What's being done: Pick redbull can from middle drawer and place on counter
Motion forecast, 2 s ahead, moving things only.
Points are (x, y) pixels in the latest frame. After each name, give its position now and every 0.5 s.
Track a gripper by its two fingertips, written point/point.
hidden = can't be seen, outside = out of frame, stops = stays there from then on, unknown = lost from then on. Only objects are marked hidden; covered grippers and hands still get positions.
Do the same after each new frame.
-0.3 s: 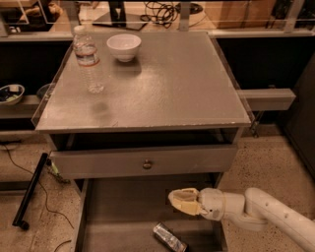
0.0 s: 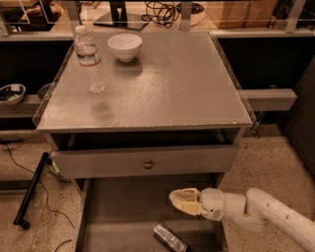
robot gripper: (170, 198)/(172, 194) (171, 201)/(172, 195) (191, 206)/(195, 194) (220, 211)/(230, 193) (250, 217)/(265, 191)

